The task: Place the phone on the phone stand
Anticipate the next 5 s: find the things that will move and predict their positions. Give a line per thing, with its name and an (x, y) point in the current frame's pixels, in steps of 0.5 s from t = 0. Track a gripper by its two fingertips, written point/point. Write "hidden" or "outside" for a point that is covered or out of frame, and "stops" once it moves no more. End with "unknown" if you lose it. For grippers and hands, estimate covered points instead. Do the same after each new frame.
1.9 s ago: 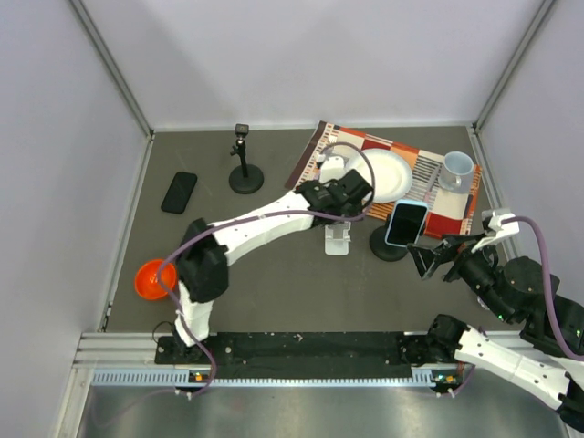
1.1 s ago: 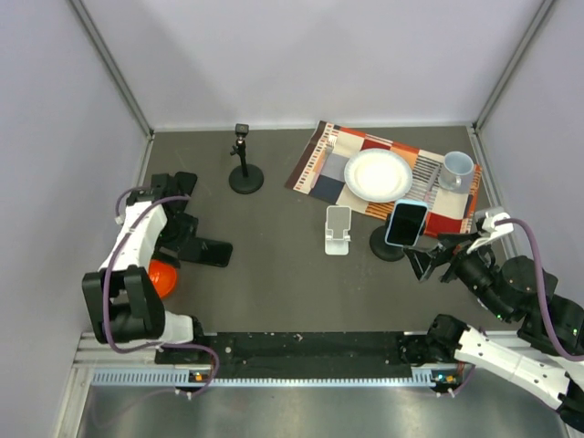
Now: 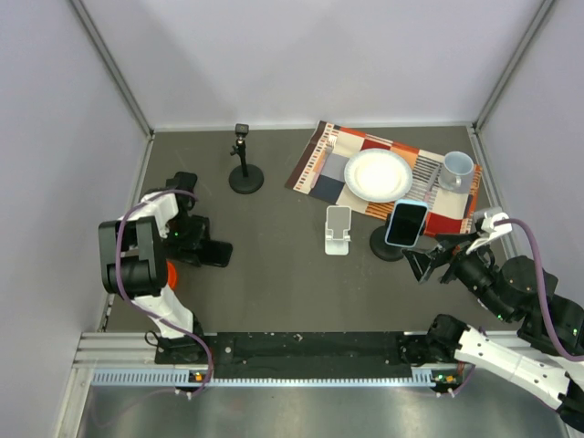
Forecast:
black phone: (204, 251) (204, 250) (240, 224) (276, 212) (285, 219) (301, 217) (313, 236) (329, 283) (337, 294) (334, 270) (321, 230)
robot's left gripper: (198, 265)/(207, 240) (202, 257)/(206, 243) (219, 218)/(230, 197) (268, 214)/(279, 195) (278, 221)/(288, 203) (279, 223)/(289, 209) (274, 199)/(281, 208) (310, 253)/(306, 272) (335, 296)/(332, 304) (326, 270)/(327, 271) (313, 230)/(315, 231)
robot's right gripper: (403, 247)/(435, 234) (398, 248)/(430, 235) (363, 248)/(391, 228) (301, 239)/(323, 224) (287, 234)/(300, 229) (298, 231)/(300, 230) (332, 236)/(333, 235) (348, 294)/(349, 292) (357, 301)/(357, 299) (353, 258)/(377, 244) (325, 218)/(348, 221)

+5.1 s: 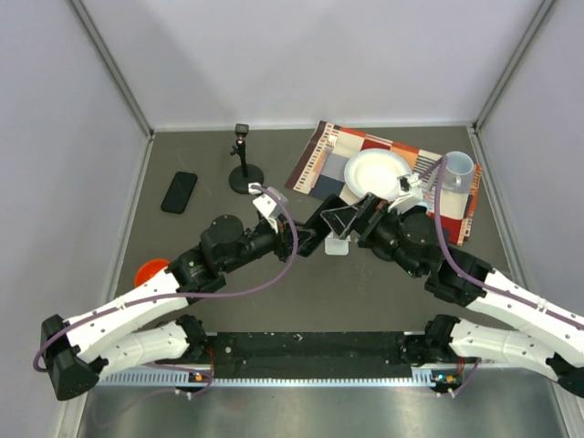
robot's left gripper: (313, 229)/(314, 230) (308, 227)/(309, 228) (308, 227)/(309, 228) (292, 220)/(312, 235) (230, 214)/(258, 217) (230, 217)/(259, 219) (231, 217)/(259, 219) (232, 216)/(260, 219) (232, 215)/(262, 217) (224, 206)/(250, 205) (226, 206)/(252, 205)
robot's right gripper: (324, 212)/(347, 217) (321, 202)/(344, 211) (316, 198)/(337, 207) (323, 198)/(344, 203) (324, 195)/(350, 192) (324, 193)/(349, 190) (324, 198)/(349, 194) (327, 197)/(352, 195) (329, 199)/(354, 198) (329, 199)/(354, 198) (322, 205)/(355, 200)

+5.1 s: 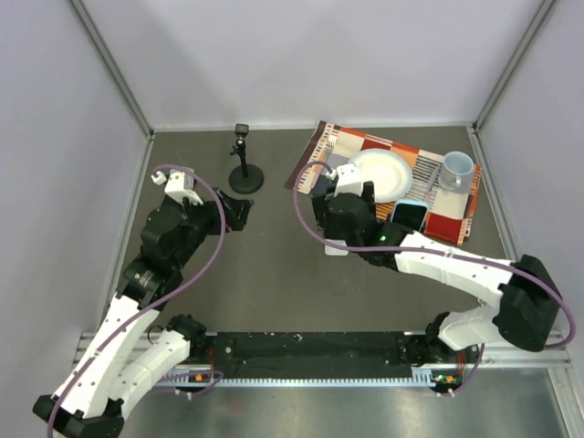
black round-base phone stand: (245, 164) (245, 164) (245, 164) (249, 171) (268, 220) (276, 250) (279, 254) (279, 254) (279, 254) (280, 255) (277, 247)
robot's left gripper: (225, 202)/(251, 199) (220, 158)/(245, 154) (228, 144)/(246, 145) (239, 144)/(245, 145) (258, 204)/(264, 206) (270, 233)/(276, 238) (254, 221)/(278, 236) (240, 211)/(261, 213) (254, 256)/(265, 253) (267, 275)/(270, 273) (271, 264)/(274, 263)
robot's right gripper: (322, 208)/(355, 200) (331, 223)/(360, 206) (351, 242)/(377, 221) (352, 246)/(379, 225) (340, 250)/(366, 228) (335, 253)/(359, 231) (335, 253)/(359, 231) (305, 227)/(321, 214) (278, 228)/(283, 222) (281, 226)/(281, 226) (282, 219)/(282, 219)

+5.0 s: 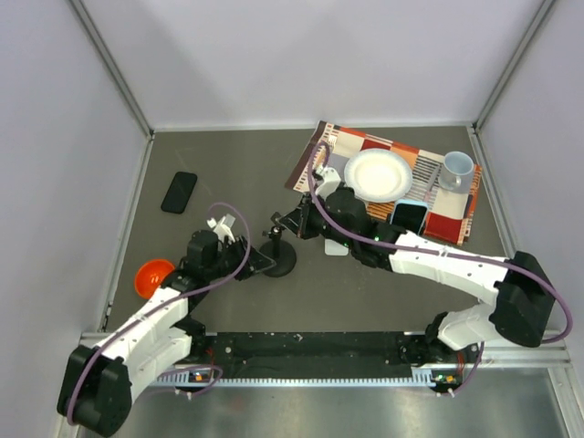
black round-base phone stand: (276, 247) (283, 240) (284, 238) (282, 235) (282, 235) (282, 235) (283, 235) (282, 238) (279, 253) (278, 249) (290, 241)
robot's left gripper: (271, 265)/(274, 263) (280, 246)/(285, 242) (274, 242)/(279, 238) (260, 248)/(274, 242) (255, 244)/(272, 245) (275, 249)/(291, 255) (281, 236)/(295, 241) (284, 231)/(287, 232) (256, 220)/(256, 220) (243, 233)/(248, 232) (240, 232)/(246, 231)
robot's right gripper: (282, 219)/(283, 219) (284, 217)/(285, 217) (287, 231)/(287, 231) (281, 235)/(285, 231) (290, 238)/(311, 218) (302, 225)/(312, 204) (292, 215)/(298, 197) (286, 207)/(287, 205) (283, 229)/(284, 228) (303, 225)/(303, 225) (300, 223)/(300, 223)

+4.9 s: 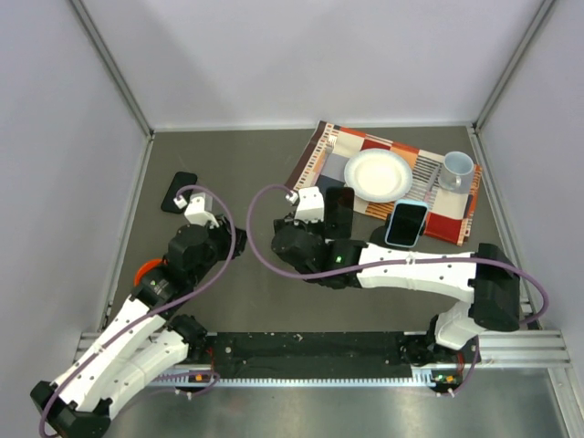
black phone: (179, 193) (179, 193) (179, 193) hidden (179, 193) (179, 193) (179, 193) (179, 193) (181, 193) (189, 215) (196, 235)
robot's left gripper: (241, 233)/(247, 232) (240, 232)/(246, 231) (235, 229)/(242, 227) (195, 206)/(219, 193) (174, 174)/(202, 170) (156, 189)/(184, 189) (163, 202)/(190, 202) (162, 205)/(189, 203) (168, 204)/(188, 203) (174, 216)/(197, 212) (199, 219)/(199, 219)
robot's right gripper: (302, 223)/(303, 223) (298, 224)/(299, 224) (295, 225)/(298, 225) (275, 229)/(307, 220) (322, 265)/(341, 237) (335, 294)/(346, 260) (336, 299)/(345, 263) (336, 299)/(344, 264) (335, 295)/(345, 260) (330, 274)/(351, 249) (322, 261)/(346, 239)

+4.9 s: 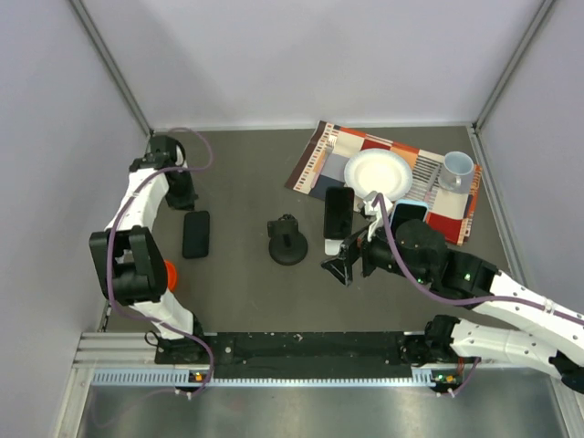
black phone: (196, 235) (196, 235) (196, 235) (196, 235) (198, 236) (196, 226) (261, 198) (290, 211) (295, 211) stops
robot's left gripper: (194, 209)/(194, 209) (183, 224)/(211, 219) (183, 230)/(211, 228) (186, 236)/(212, 234) (188, 238)/(211, 235) (184, 229)/(208, 224) (246, 189)/(271, 197) (284, 194)/(308, 214) (289, 195)/(313, 216) (288, 198)/(312, 220) (288, 200)/(312, 221)
robot's right gripper: (322, 262)/(345, 239) (325, 262)/(348, 239) (335, 264)/(356, 238) (336, 266)/(356, 239) (337, 266)/(357, 239) (329, 267)/(350, 242) (328, 223)/(352, 208) (321, 175)/(340, 165) (302, 203)/(312, 198) (302, 194)/(311, 188) (301, 201)/(302, 200)

